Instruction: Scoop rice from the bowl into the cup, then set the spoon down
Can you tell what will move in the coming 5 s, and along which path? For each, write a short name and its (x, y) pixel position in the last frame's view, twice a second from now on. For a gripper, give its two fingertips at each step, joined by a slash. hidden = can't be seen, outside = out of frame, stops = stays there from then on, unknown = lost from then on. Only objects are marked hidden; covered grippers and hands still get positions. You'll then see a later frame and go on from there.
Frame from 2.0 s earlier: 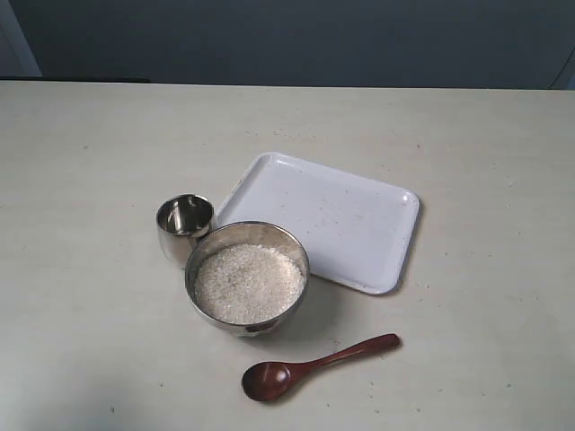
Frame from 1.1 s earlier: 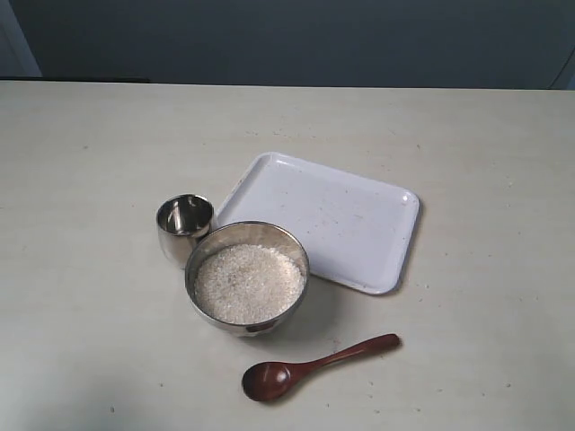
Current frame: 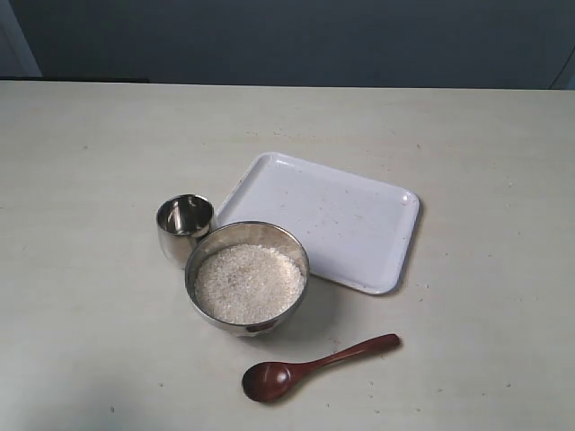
dark red wooden spoon: (314, 367) (314, 367) (314, 367) (314, 367) (314, 367) (314, 367) (309, 346) (312, 330) (324, 348) (322, 279) (369, 191)
steel bowl of rice: (247, 278) (247, 278) (247, 278) (247, 278) (247, 278) (247, 278) (249, 275) (255, 246) stops
small steel cup: (185, 230) (185, 230) (185, 230) (185, 230) (185, 230) (185, 230) (185, 230) (175, 221) stops
white rectangular tray: (319, 222) (319, 222) (319, 222) (319, 222) (319, 222) (319, 222) (319, 222) (331, 209) stops
black robot gripper: outside outside outside outside (377, 333)/(385, 296) (368, 356)/(374, 324) (362, 349)/(364, 335) (359, 345)/(361, 335) (377, 363)/(379, 353) (385, 301)/(386, 290) (406, 192)/(406, 182)

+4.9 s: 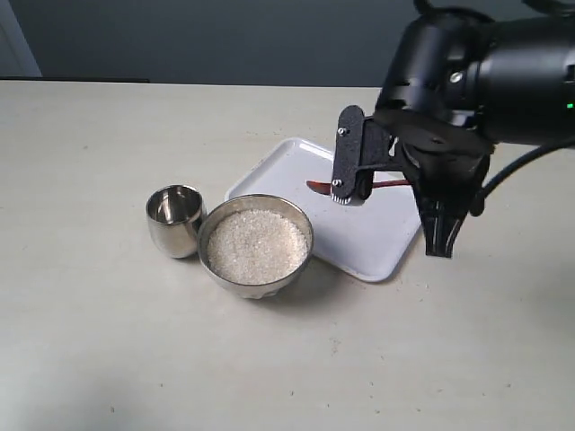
dark red wooden spoon: (377, 185) (338, 215) (318, 235) (303, 246) (300, 247) (294, 242) (289, 236) (296, 231) (304, 228) stops
black robot gripper: (415, 187)/(416, 177) (370, 212)/(368, 203) (353, 229)/(351, 220) (339, 242)/(337, 233) (336, 243)/(334, 234) (331, 239)/(329, 230) (326, 236)/(324, 227) (330, 231)/(328, 222) (336, 227)/(334, 218) stops

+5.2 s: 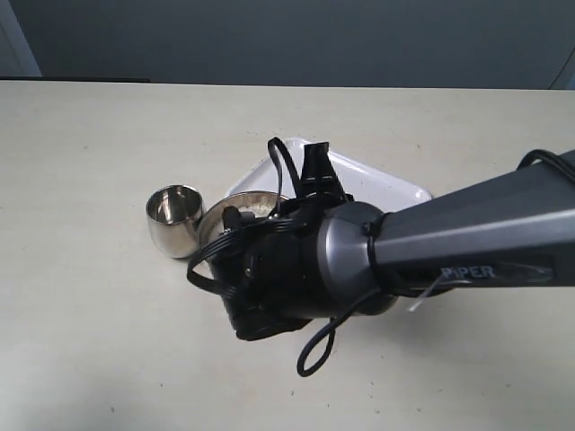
dark red wooden spoon: (304, 224) (301, 220) (285, 208) (264, 204) (235, 202) (232, 198) (225, 201) (218, 203) stops
black robot gripper: (336, 222)/(334, 213) (334, 217)/(332, 208) (320, 206)/(318, 197) (302, 203)/(300, 194) (282, 196)/(280, 187) (278, 193)/(276, 184) (272, 199)/(270, 190) (265, 204)/(264, 195) (262, 209)/(261, 200) (262, 214)/(262, 205) (262, 218)/(263, 209)

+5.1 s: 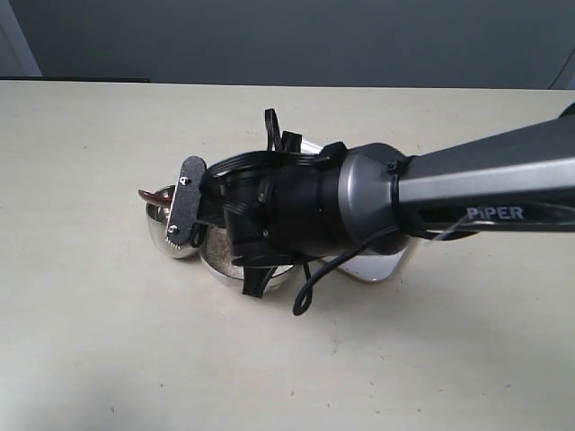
dark red wooden spoon: (217, 207) (217, 213) (221, 212) (222, 217) (246, 211) (288, 195) (331, 178) (344, 177) (337, 192) (332, 204) (332, 204)
black robot gripper: (262, 219)/(263, 210) (261, 227)/(263, 218) (265, 231)/(267, 222) (265, 236)/(268, 227) (286, 228)/(288, 220) (323, 211)/(325, 203) (360, 193)/(362, 186) (371, 191)/(374, 184) (375, 205)/(380, 191) (397, 200)/(408, 179) (422, 176)/(437, 154)

